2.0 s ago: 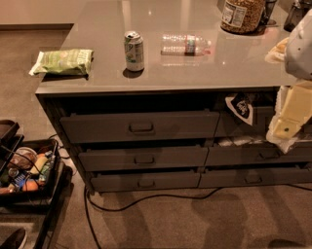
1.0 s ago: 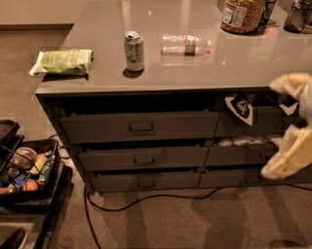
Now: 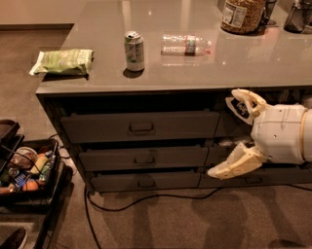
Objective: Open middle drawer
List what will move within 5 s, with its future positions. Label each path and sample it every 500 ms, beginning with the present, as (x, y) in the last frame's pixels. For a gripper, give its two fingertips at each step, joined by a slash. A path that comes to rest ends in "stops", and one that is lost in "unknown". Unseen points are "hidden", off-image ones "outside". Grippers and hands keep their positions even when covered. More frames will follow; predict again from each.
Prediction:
robot gripper: (233, 92)/(208, 173) (223, 107)/(203, 182) (214, 122)/(197, 191) (206, 133)/(192, 198) (202, 140)/(186, 200) (200, 141)/(187, 200) (199, 144)/(192, 198) (192, 144)/(188, 194) (188, 143)/(184, 192) (180, 143)/(177, 189) (173, 143)/(170, 187)

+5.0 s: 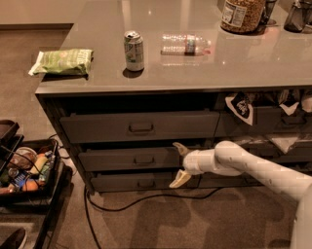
robot gripper: (173, 143)/(170, 187) (168, 151)/(164, 194) (168, 150)/(164, 192) (169, 144)/(165, 184) (170, 142)/(165, 180) (171, 141)/(165, 178) (171, 140)/(165, 176) (167, 143)/(163, 169) (164, 146)/(162, 159) (164, 146)/(162, 160) (164, 146)/(162, 163)

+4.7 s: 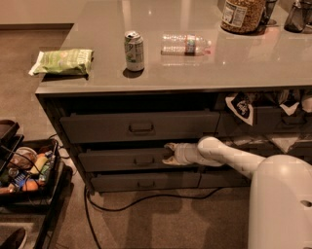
robot gripper: (164, 146)/(162, 161) (164, 146)/(162, 164) (164, 146)/(162, 165) (163, 147)/(159, 172) (163, 147)/(159, 173) (162, 147)/(159, 172) (162, 147)/(159, 171) (162, 147)/(159, 171) (162, 147)/(158, 169) stops

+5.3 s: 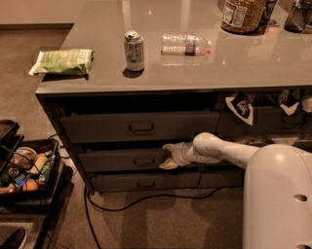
robot gripper: (162, 147)/(159, 166) (162, 147)/(159, 167) (162, 147)/(159, 167) (162, 147)/(159, 168) (162, 147)/(159, 169) (162, 147)/(159, 172) (163, 146)/(159, 173) (168, 142)/(160, 175) (170, 140)/(160, 171) stops

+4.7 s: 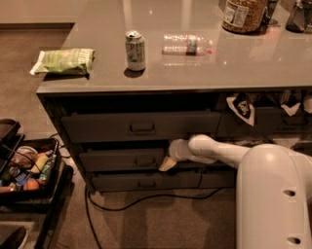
robot gripper: (170, 139)/(159, 170) (173, 140)/(163, 170) (174, 141)/(166, 173) (174, 141)/(166, 175) (174, 141)/(166, 177) (174, 142)/(165, 176) (171, 146)/(164, 169) (168, 149)/(164, 164) (168, 149)/(164, 165) (167, 149)/(164, 167) (167, 150)/(163, 168)

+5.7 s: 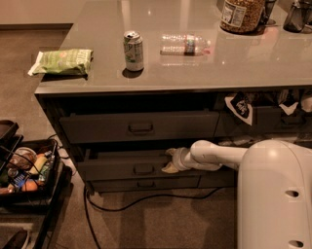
dark gray drawer: (142, 163) (142, 164) (142, 166) (142, 167) (142, 168) (142, 169) (141, 172) (142, 172) (141, 173) (141, 175) (141, 176)
robot gripper: (166, 152)/(162, 170) (165, 154)/(161, 172) (164, 156)/(159, 175) (163, 158)/(158, 178) (162, 160)/(158, 180) (162, 163)/(157, 183) (162, 166)/(156, 189) (163, 168)/(158, 189) (163, 170)/(158, 191) (165, 172)/(160, 194) (167, 175)/(161, 197)

